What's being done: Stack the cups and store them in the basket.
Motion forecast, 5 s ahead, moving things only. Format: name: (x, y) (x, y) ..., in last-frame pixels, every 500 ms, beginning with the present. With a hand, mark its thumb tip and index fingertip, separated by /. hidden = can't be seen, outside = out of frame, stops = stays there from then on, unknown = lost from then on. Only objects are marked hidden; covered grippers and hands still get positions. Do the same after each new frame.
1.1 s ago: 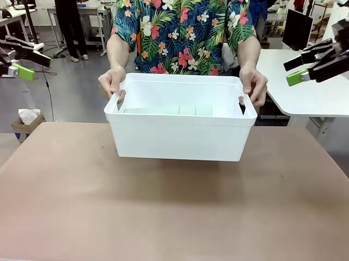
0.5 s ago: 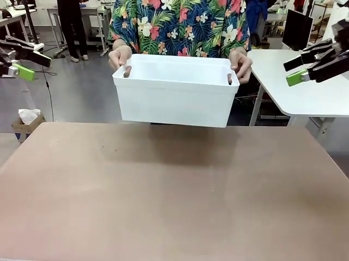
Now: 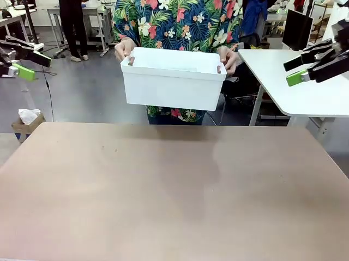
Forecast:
white plastic basket: (173, 78) (177, 75) (190, 72) (207, 68) (238, 57) (272, 44) (283, 46) (289, 51) (298, 60) (302, 64) (303, 65)
hand on the left: (127, 54)/(123, 60) (130, 54)/(127, 61) (143, 55)/(145, 66) (170, 52)/(173, 63) (217, 43)/(221, 53) (270, 32)/(274, 42) (289, 34)/(293, 43) (299, 40)/(303, 47) (310, 53)/(313, 59) (315, 60)/(317, 67) (295, 70)/(295, 76)
hand on the right: (222, 61)/(226, 69) (220, 56)/(225, 62) (225, 49)/(232, 53) (238, 45)/(244, 48) (256, 35)/(262, 36) (274, 23)/(280, 23) (277, 25)/(283, 25) (276, 30)/(282, 30) (283, 39)/(289, 40) outside outside

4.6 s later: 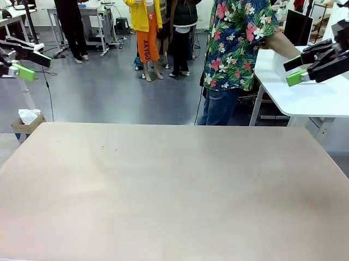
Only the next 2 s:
hand on the left: (315, 61)/(317, 68) (290, 72)/(290, 78) (262, 85)/(259, 89) (226, 98)/(223, 103) (226, 96)/(223, 101)

